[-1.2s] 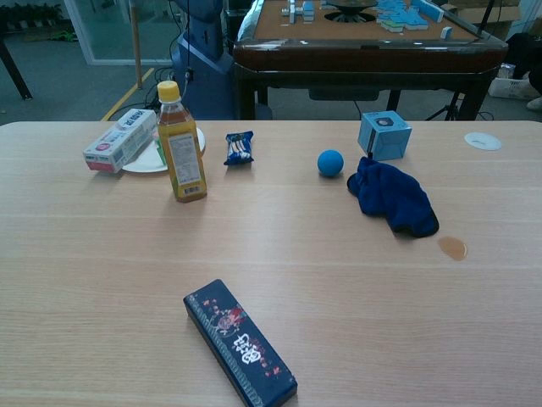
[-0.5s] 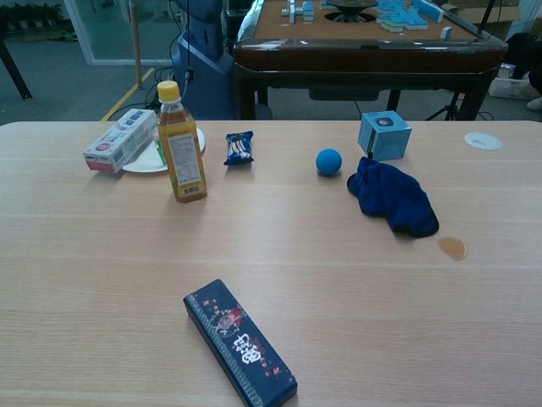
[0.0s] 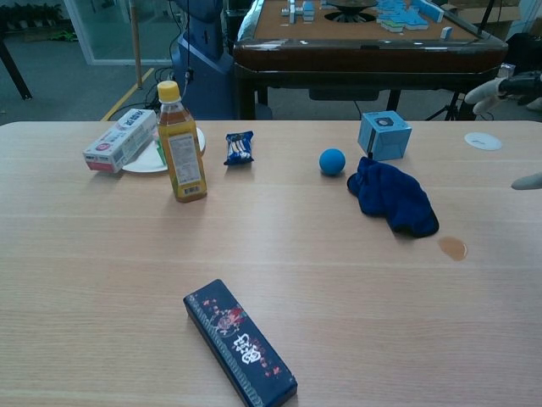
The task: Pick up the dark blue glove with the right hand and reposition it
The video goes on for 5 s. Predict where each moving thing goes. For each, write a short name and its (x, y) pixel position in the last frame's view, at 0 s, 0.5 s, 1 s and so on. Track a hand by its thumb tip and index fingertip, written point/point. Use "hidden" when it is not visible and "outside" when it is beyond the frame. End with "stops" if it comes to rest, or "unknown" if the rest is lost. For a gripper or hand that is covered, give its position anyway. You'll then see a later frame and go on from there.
dark blue cloth glove: (394, 197) (394, 197) (394, 197) (394, 196) (401, 176) (483, 145) (491, 194) (480, 240) (476, 237) (468, 236) (453, 268)
right robot hand: (512, 186)/(466, 100) (439, 195)/(404, 130) (402, 200)/(377, 149) (388, 188)/(376, 163) (403, 154)/(397, 140) outside outside (489, 211)/(478, 199) (477, 213)/(467, 202) (464, 214)/(455, 203) (448, 245)/(436, 233)

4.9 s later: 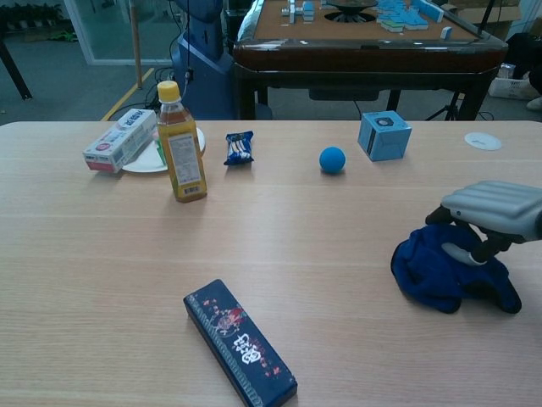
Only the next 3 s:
dark blue cloth glove: (451, 267) (471, 255) (492, 232) (447, 256) (373, 241) (326, 226) (322, 252)
right robot hand: (443, 246)/(431, 234) (475, 230)/(463, 219) (496, 211)/(485, 199) (441, 233)/(428, 220) (379, 204)/(364, 186) (352, 184)/(333, 158) (391, 203)/(345, 122)

